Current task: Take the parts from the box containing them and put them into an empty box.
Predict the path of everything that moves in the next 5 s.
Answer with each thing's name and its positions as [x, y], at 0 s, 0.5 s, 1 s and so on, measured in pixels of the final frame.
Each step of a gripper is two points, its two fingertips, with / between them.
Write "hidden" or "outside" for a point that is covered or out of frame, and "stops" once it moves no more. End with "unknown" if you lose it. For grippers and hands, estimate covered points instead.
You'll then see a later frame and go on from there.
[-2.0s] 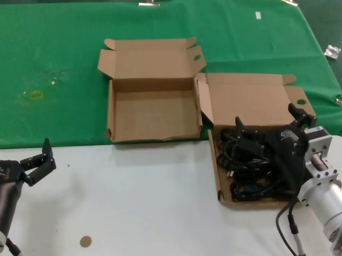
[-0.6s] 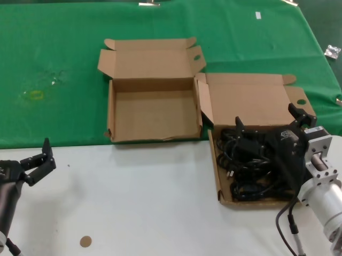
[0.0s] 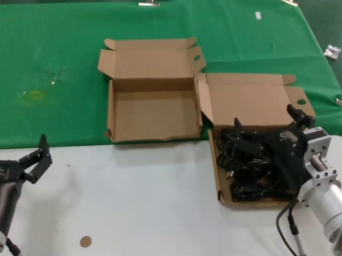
bundled black power cord: [259, 153] [259, 153] [259, 153] [259, 153] [259, 153] [259, 153] [259, 153] [259, 150] [257, 141] [229, 118] [184, 98]
robot's left gripper: outside/[45, 137] [1, 137]/[38, 134] [14, 133]/[27, 132] [18, 133]/[23, 132] stops
robot's right gripper: [239, 122]/[289, 108] [240, 125]/[286, 99] [255, 147]/[283, 98] [278, 183]/[275, 125] [285, 182]/[275, 128] [284, 183]/[273, 136] [279, 174]/[270, 141] [274, 167]/[270, 152] [273, 160]/[271, 152] [241, 124]/[240, 116] [193, 108]/[192, 100]

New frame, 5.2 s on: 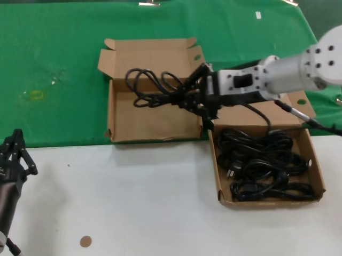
bundled black power cord: [166, 92] [147, 91] [151, 95] [150, 86] [150, 99] stops
robot's left gripper: [18, 132]/[23, 132] [18, 132]/[23, 132] [18, 132]/[23, 132] [18, 132]/[23, 132] [18, 132]/[23, 132] [18, 132]/[23, 132] [17, 133]/[24, 132] [9, 134]/[31, 133] outside/[41, 135] outside/[47, 138] outside/[48, 139]
robot's right gripper: [176, 103]/[175, 95] [157, 101]/[156, 94] [161, 105]/[160, 97] [159, 95]/[158, 88] [158, 96]/[157, 82] [163, 97]/[162, 68] [162, 106]/[163, 60] [155, 111]/[170, 62] [162, 111]/[190, 67] [183, 111]/[223, 78] [216, 116]/[264, 95]

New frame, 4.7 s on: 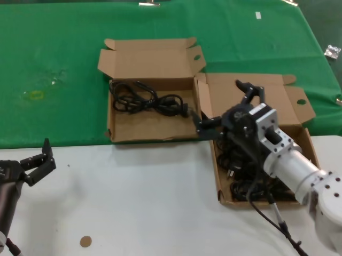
robot's right gripper: [195, 112]/[238, 84] [232, 119]/[281, 103] [240, 121]/[290, 107] stops

